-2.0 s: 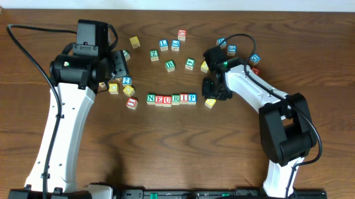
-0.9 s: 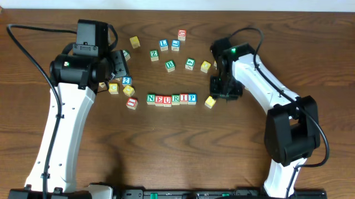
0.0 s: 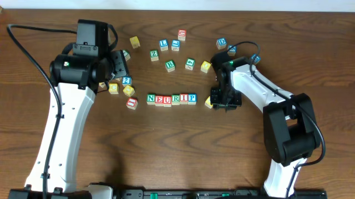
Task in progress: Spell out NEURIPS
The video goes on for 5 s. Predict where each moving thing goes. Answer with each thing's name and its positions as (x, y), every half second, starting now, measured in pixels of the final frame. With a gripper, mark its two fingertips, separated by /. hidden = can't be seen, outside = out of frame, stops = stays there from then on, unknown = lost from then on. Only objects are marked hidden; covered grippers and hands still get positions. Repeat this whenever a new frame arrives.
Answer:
yellow S block: (210, 102) (210, 102) (210, 102) (210, 102) (207, 100) (205, 99) (202, 98) (200, 98) (199, 98) (199, 98) hidden
robot's left gripper: (105, 64)/(123, 60) (105, 64)/(123, 60) (105, 64)/(123, 60) (105, 64)/(123, 60) (105, 64)/(123, 60) (105, 64)/(123, 60) (105, 64)/(123, 60) (105, 64)/(123, 60) (105, 64)/(123, 60) (102, 63)/(120, 60) (75, 62)/(93, 56)
robot's right gripper: (217, 108)/(225, 109) (216, 108)/(225, 108) (216, 107)/(224, 108) (216, 107)/(224, 108) (215, 105)/(222, 105) (210, 99)/(218, 98) (209, 100)/(217, 99) (205, 100)/(213, 99) (205, 100)/(213, 99) (205, 93)/(214, 92) (181, 80)/(188, 79)

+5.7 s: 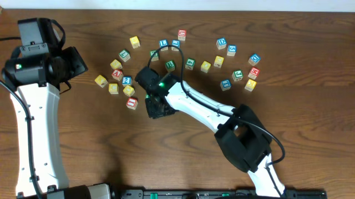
robot's right gripper: (156, 114)/(163, 112) (158, 114)/(165, 112) (158, 111)/(165, 110) (158, 108)/(164, 107) (160, 108)/(161, 107) (158, 108)/(158, 108) (158, 108)/(158, 108) (158, 107)/(158, 107) (159, 103)/(159, 103) (194, 80)/(194, 80) (195, 82)/(195, 82)

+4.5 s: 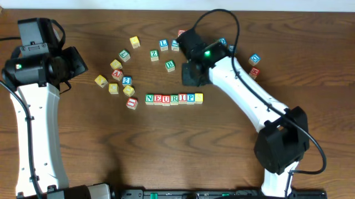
robot's right gripper: (194, 80)/(194, 80) (195, 82)/(195, 82) (195, 84)/(195, 84) (198, 88)/(198, 88) (199, 88)/(199, 88) (199, 89)/(199, 89) (198, 90)/(198, 90) (197, 90)/(197, 90) (196, 91)/(196, 91) (204, 86)/(204, 86) (207, 89)/(207, 89)

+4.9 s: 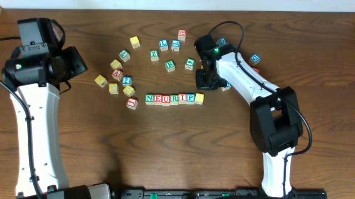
robot's right gripper: (207, 88)/(207, 88) (208, 92)/(208, 92) (206, 91)/(206, 91) (201, 90)/(201, 90) (200, 90)/(200, 90) (200, 90)/(200, 90) (198, 91)/(198, 91) (197, 91)/(197, 91) (202, 86)/(202, 86) (209, 91)/(209, 91) (202, 93)/(202, 93)

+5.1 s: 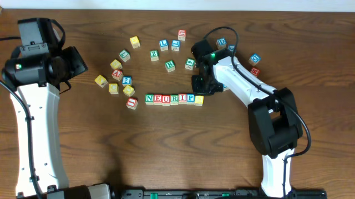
robot's left gripper: (61, 65)/(78, 58) (61, 65)/(78, 58) (61, 65)/(78, 58) (61, 65)/(78, 58) (61, 65)/(78, 58) (61, 65)/(78, 58) (61, 65)/(78, 58) (60, 65)/(78, 58) (60, 65)/(78, 57) (63, 69)/(81, 61) (97, 89)/(113, 85)
robot's right gripper: (202, 93)/(202, 93) (209, 91)/(209, 91) (212, 105)/(212, 105) (202, 110)/(202, 110) (204, 109)/(204, 109) (205, 102)/(205, 102) (205, 103)/(205, 103) (222, 79)/(223, 79) (184, 74)/(185, 74) (166, 87)/(169, 87) (211, 69)/(216, 69)

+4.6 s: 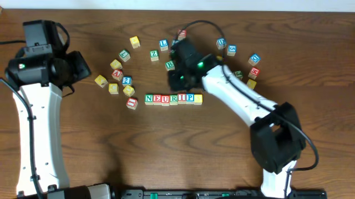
robot's left gripper: (66, 71)/(84, 64) (101, 93)/(118, 89) (121, 108)/(135, 106) (131, 114)/(144, 112) (130, 109)/(142, 108) (131, 105)/(143, 104) (130, 103)/(143, 103) (123, 101)/(135, 100) (127, 102)/(135, 100) (128, 102)/(135, 101) (125, 81)/(132, 80)
robot's right gripper: (173, 84)/(176, 83) (216, 69)/(221, 70) (222, 70)/(230, 71) (222, 70)/(231, 71) (223, 71)/(232, 72) (225, 72)/(234, 73) stops

